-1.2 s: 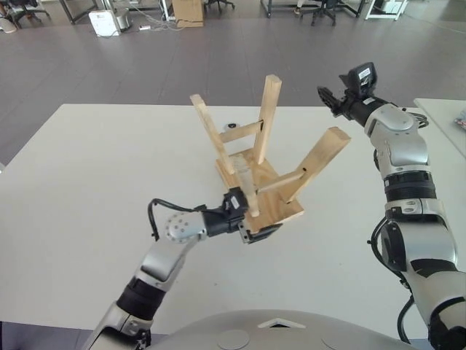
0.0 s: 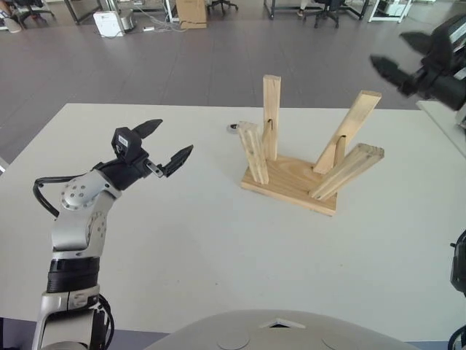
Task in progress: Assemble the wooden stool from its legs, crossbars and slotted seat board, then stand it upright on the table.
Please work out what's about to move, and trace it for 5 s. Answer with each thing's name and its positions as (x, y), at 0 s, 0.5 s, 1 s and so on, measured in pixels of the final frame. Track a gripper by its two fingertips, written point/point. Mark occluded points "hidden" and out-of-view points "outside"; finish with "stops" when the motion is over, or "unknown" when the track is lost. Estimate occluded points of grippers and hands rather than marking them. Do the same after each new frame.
wooden stool: (297, 159) (283, 162) (269, 164) (260, 166) (251, 169) (247, 170) (248, 172) (245, 167) (236, 159) (246, 173) (245, 190)
left gripper: (162, 120)/(193, 146) (174, 140)/(198, 165) (186, 159)/(202, 184) (197, 179)/(207, 202) (197, 196)/(199, 205) (194, 209)/(194, 212) (196, 217)/(196, 219) (189, 206)/(189, 209) (182, 202)/(182, 205) (186, 203)/(186, 206) (186, 238)/(186, 254)
right gripper: (400, 34)/(370, 57) (366, 85)/(344, 104) (333, 136)/(318, 152) (304, 179)/(297, 188) (293, 187)/(290, 191) (293, 199)/(293, 201) (297, 207)/(297, 209) (296, 210)/(296, 212) (303, 199)/(303, 202) (314, 195)/(314, 198) (318, 220)/(315, 232)

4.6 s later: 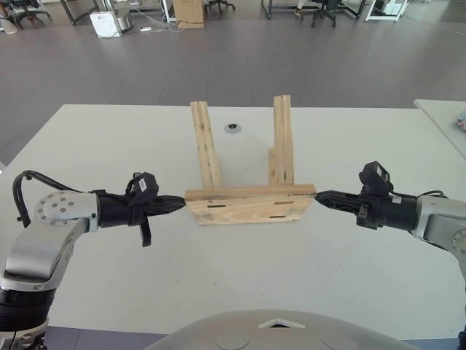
wooden stool: (248, 176) (244, 194) (241, 194) (241, 194) (242, 194) (239, 187) (246, 151) (260, 94) (260, 88) (254, 106) (253, 109)
left gripper: (186, 201)/(186, 203) (186, 247)/(186, 266) (187, 250)/(187, 276) (187, 239)/(187, 268) (186, 216)/(188, 243) (189, 208)/(194, 229) (198, 158)/(203, 168) (209, 79)/(214, 75) (217, 69)/(220, 58) (199, 101)/(205, 92) (146, 128)/(164, 124)
right gripper: (315, 195)/(315, 198) (318, 226)/(315, 241) (305, 201)/(301, 222) (295, 200)/(292, 222) (293, 216)/(290, 234) (293, 205)/(290, 220) (303, 152)/(300, 158) (318, 72)/(316, 65) (301, 88)/(303, 87) (285, 146)/(290, 155) (304, 172)/(304, 176)

